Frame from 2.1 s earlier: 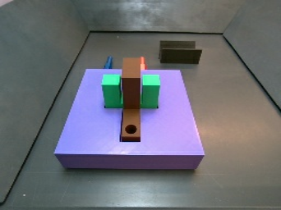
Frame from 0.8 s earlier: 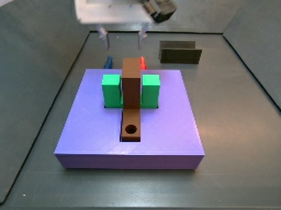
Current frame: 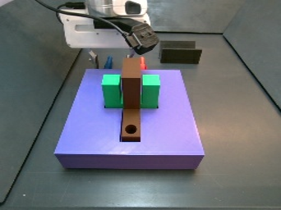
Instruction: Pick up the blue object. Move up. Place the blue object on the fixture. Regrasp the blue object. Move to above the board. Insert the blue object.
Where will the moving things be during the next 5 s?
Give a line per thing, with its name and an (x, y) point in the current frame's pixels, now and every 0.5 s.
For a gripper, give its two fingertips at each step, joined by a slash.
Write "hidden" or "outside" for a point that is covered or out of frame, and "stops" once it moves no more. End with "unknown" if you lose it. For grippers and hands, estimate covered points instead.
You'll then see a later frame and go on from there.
blue peg: (108, 66) (108, 66) (108, 66) (108, 66) (108, 65) (108, 65) (108, 56) (110, 48) (125, 42) (139, 36) (153, 31)
gripper: (127, 70)/(98, 70) (122, 73)/(93, 72) (121, 76)/(92, 75) (114, 75)/(101, 75) (113, 74)/(100, 74) (113, 75)/(100, 74) (113, 61)/(99, 61) (117, 53)/(103, 53) (131, 45)/(117, 45) (147, 41)/(133, 41) (159, 33)/(145, 32)

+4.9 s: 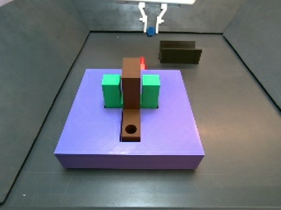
blue peg: (151, 32) (159, 30) (171, 25) (180, 32) (180, 38) (180, 43) (181, 45) stops
gripper: (158, 33)/(144, 33) (167, 28)/(153, 27) (180, 22)/(165, 22) (188, 30)/(174, 30) (186, 38)/(172, 38) (188, 42)/(176, 43) (189, 44)/(176, 45) (189, 42)/(177, 43) (190, 43)/(177, 44) (197, 43)/(169, 45) (198, 35)/(169, 38)

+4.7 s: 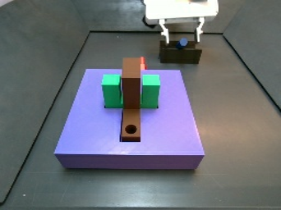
gripper: (197, 42)/(168, 44) (201, 33)/(172, 35) (211, 28)/(182, 32) (208, 25)/(179, 27) (208, 23)/(178, 24) (208, 27)/(178, 28) (200, 36)/(172, 38) (199, 41)/(172, 42) (195, 44)/(168, 45) (186, 45)/(174, 45) (188, 43)/(176, 44)

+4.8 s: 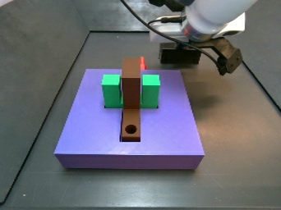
blue peg: (181, 45) (182, 37) (184, 29) (185, 22) hidden hidden hidden hidden hidden (144, 21) (143, 55)
gripper: (187, 44)/(175, 45) (188, 43)/(176, 44) (185, 44)/(173, 45) (192, 11)/(178, 12) outside outside outside outside outside outside (161, 50)/(131, 48)

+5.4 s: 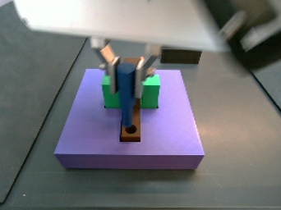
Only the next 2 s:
blue peg: (127, 94) (130, 103) (131, 111) (134, 119) (134, 117)
gripper: (142, 91)/(114, 87) (143, 101)/(116, 97) (142, 105)/(117, 100) (147, 117)/(124, 112) (146, 117)/(123, 111)

